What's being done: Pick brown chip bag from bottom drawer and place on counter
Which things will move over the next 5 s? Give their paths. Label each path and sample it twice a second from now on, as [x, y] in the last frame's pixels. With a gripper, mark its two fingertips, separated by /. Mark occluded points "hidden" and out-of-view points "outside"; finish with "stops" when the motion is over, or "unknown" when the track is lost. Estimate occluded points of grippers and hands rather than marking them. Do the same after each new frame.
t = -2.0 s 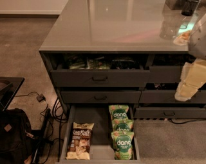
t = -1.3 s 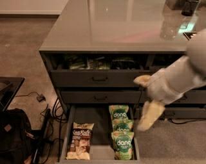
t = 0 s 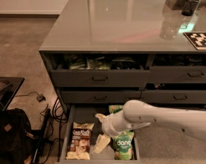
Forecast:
robot gripper: [96, 115]/[96, 152] [94, 113]/[93, 149] [93, 114]/[90, 147] [91, 113]/[88, 143] [91, 113]/[88, 143] [89, 117]/[84, 143] [89, 120]/[83, 144] [86, 124]/[80, 147] [85, 126]/[79, 148] [83, 130]/[76, 150] [82, 132]/[76, 150]

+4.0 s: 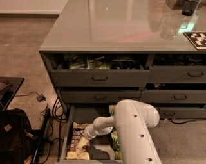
robot gripper: [85, 126]/[79, 148] [83, 130]/[76, 150] [82, 132]/[76, 150] [81, 134]/[77, 148] [81, 136]/[78, 147] [80, 138]/[78, 145] [78, 138]/[77, 143] [76, 139]/[75, 144] [76, 139]/[75, 144] [75, 139]/[75, 143] [78, 137]/[77, 142]

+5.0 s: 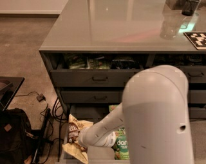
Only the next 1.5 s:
brown chip bag: [79, 139] [66, 139] [62, 135] [93, 121]
robot gripper: [78, 137]/[77, 142] [66, 135]/[65, 142] [63, 131]/[62, 138] [93, 117]/[92, 124]

